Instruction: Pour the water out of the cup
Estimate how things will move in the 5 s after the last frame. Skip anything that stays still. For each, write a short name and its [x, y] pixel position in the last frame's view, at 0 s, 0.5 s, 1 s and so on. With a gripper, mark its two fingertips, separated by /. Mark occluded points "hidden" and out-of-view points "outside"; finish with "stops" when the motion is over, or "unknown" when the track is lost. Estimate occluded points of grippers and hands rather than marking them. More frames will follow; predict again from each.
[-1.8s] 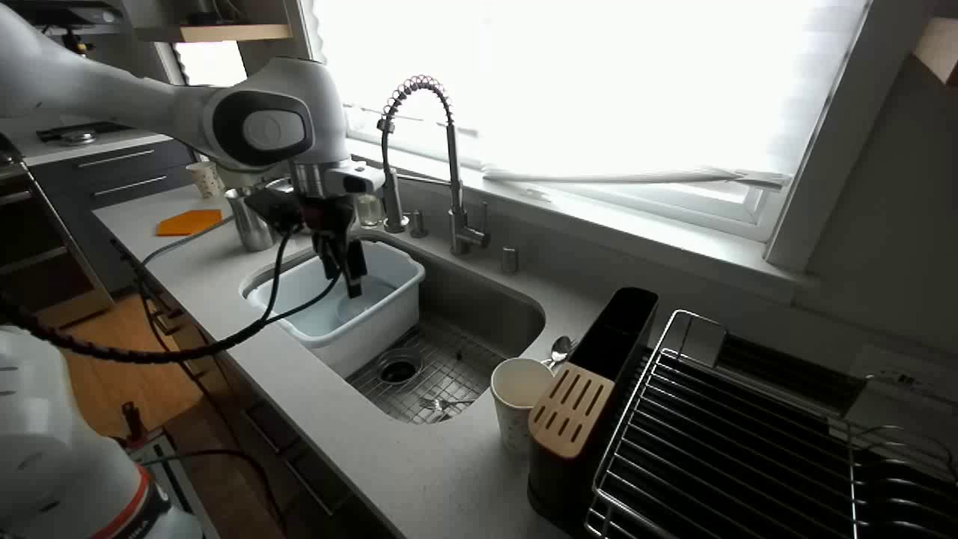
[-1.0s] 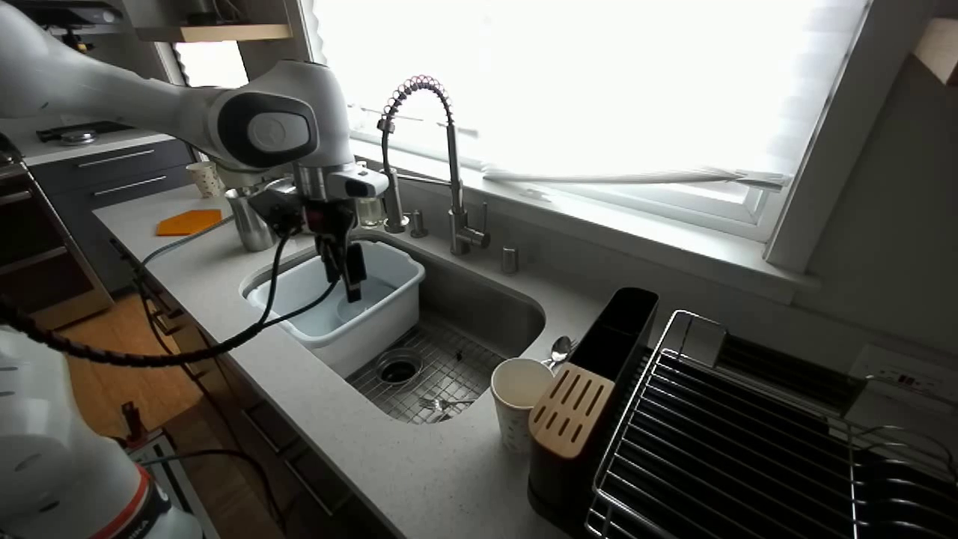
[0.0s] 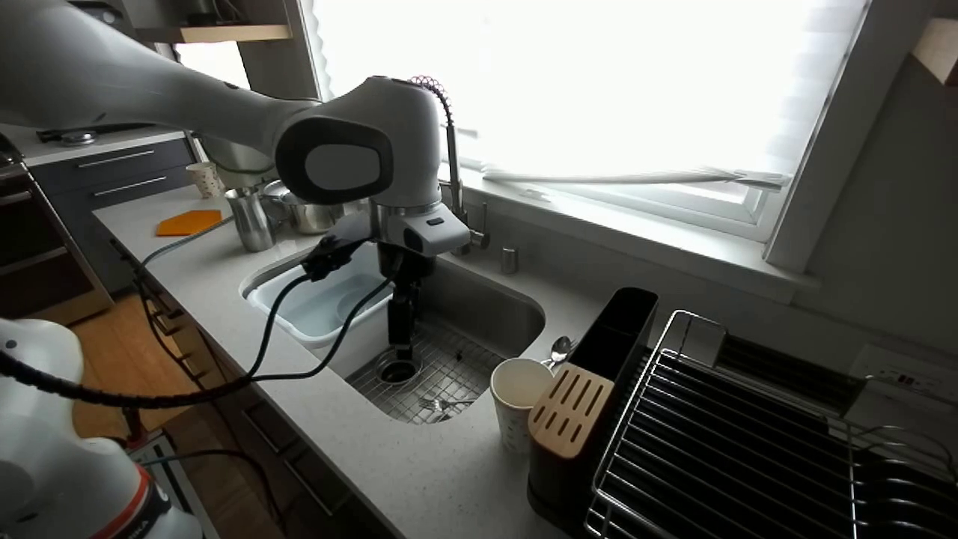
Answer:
speckled paper cup: [519, 403] [519, 403] [519, 403] [519, 403] [519, 403] [519, 403] [519, 403] [521, 401] [522, 399] [528, 379] [520, 379]
speckled paper cup: [519, 409] [519, 409] [519, 409] [519, 409] [519, 409] [519, 409] [519, 409] [521, 407] [522, 405] [527, 385] [520, 385]
gripper: [406, 360]/[416, 324] [419, 377]/[437, 337] [423, 390]/[441, 348] [443, 434]/[469, 378] [488, 422]/[501, 368] [506, 421]/[512, 370] [510, 423]/[515, 377] [512, 417]/[514, 401] [518, 405]/[519, 402] [528, 387]/[528, 384] [508, 387]/[508, 384]

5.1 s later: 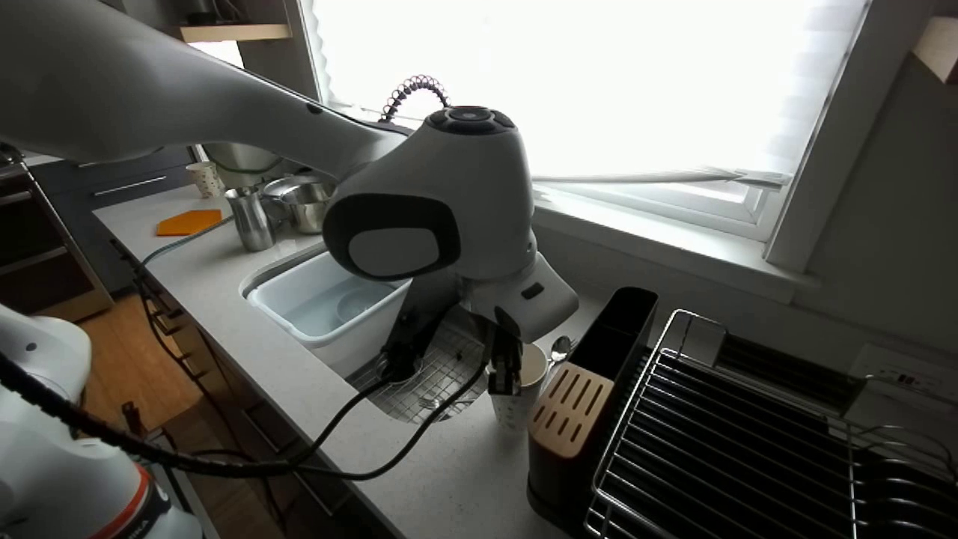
speckled paper cup: [516, 389] [519, 395] [519, 387] [519, 386] [520, 389] [525, 392] [525, 399] [513, 386] [513, 398] [514, 404] [517, 409]

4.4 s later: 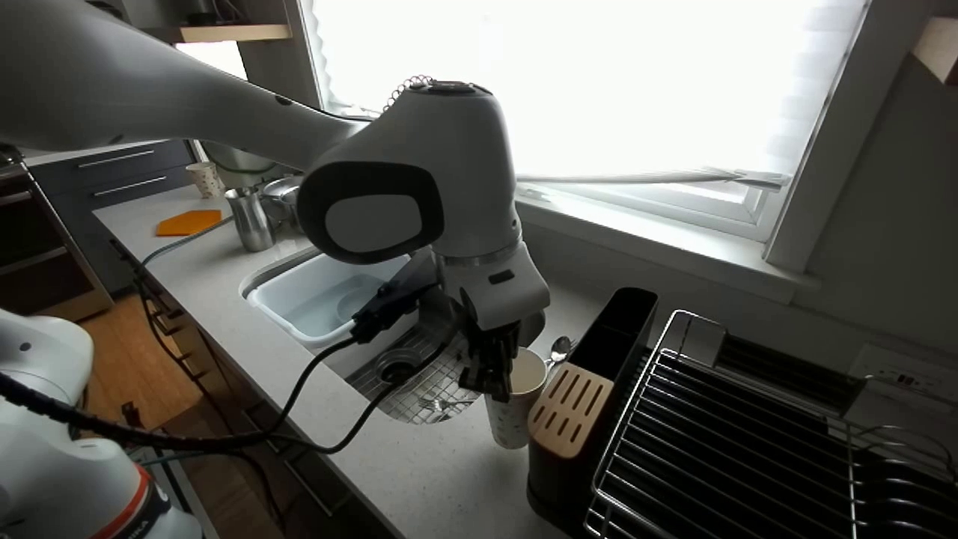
speckled paper cup: [513, 395] [517, 396] [522, 396] [525, 393] [525, 338] [506, 303] [494, 281] [489, 260] [480, 214] [475, 183] [476, 175]
speckled paper cup: [513, 403] [516, 408] [520, 414] stops
gripper: [501, 402]/[502, 399] [506, 402]/[508, 400] [509, 405]/[511, 402] [510, 396]/[512, 393] [507, 338]/[509, 335] [481, 279]/[482, 276] [477, 273]/[478, 271] [478, 258]/[479, 255] [465, 193]/[465, 192] [460, 150]/[460, 150] [460, 151]/[459, 151]

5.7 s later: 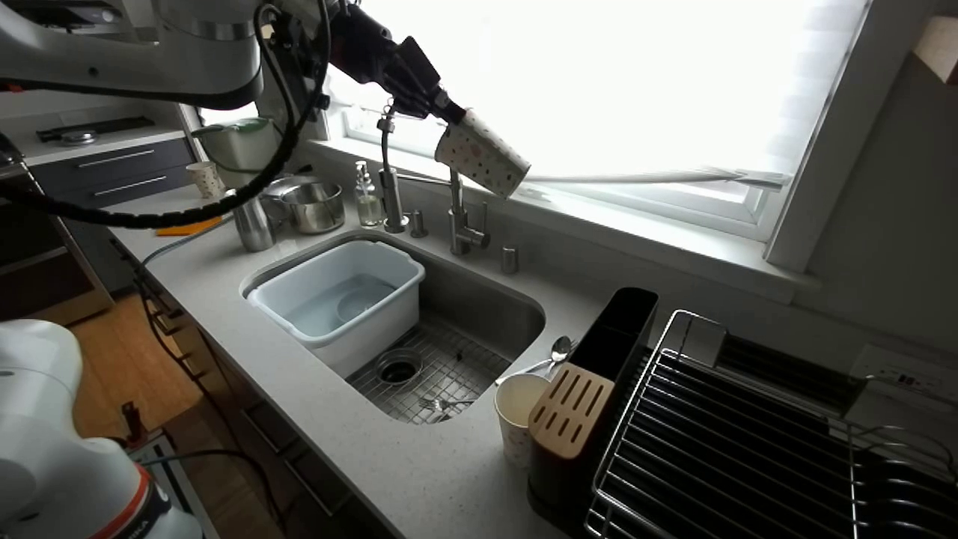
speckled paper cup: [481, 153] [479, 138] [478, 124] [482, 106] [489, 66] [492, 55] [477, 118] [448, 180] [416, 252] [409, 267] [424, 319]
gripper: [463, 118]/[463, 120] [460, 94]/[459, 97] [451, 85]/[451, 88] [452, 69]/[452, 73] [454, 32]/[455, 36] [455, 22]/[455, 26] [451, 82]/[451, 85] [434, 140]/[433, 143] [408, 211]/[408, 212] [404, 225]/[403, 226] [412, 293]/[411, 293]

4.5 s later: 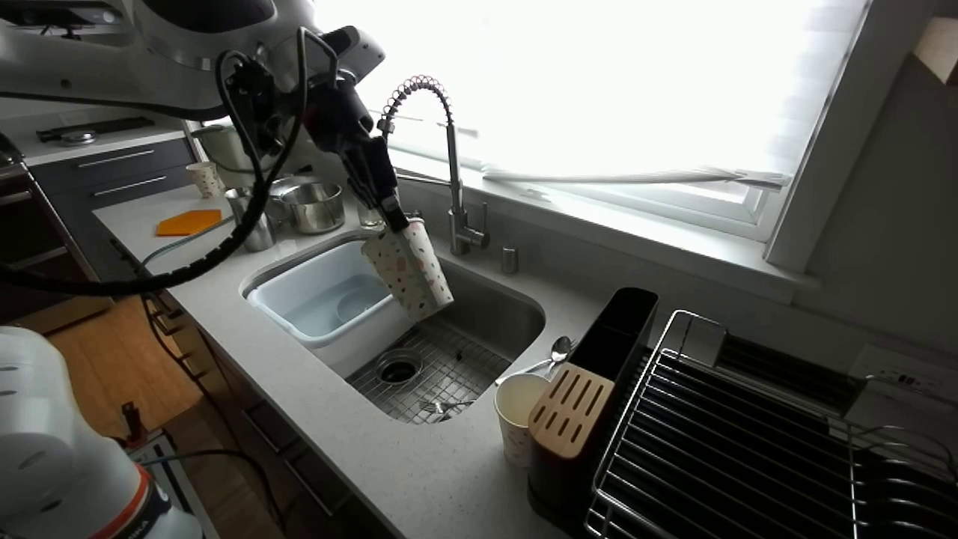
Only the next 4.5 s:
speckled paper cup: [409, 268] [426, 322] [443, 369] [469, 363] [495, 356] [509, 356] [504, 371] [507, 401] [510, 423] [510, 424]
gripper: [404, 229]/[403, 230] [412, 298]/[412, 298] [435, 330]/[436, 329] [491, 311]/[492, 310] [494, 319]/[495, 318] [492, 338]/[493, 336] [486, 355]/[487, 353] [489, 380]/[491, 377] [485, 384]/[506, 356] [470, 329]/[501, 291]

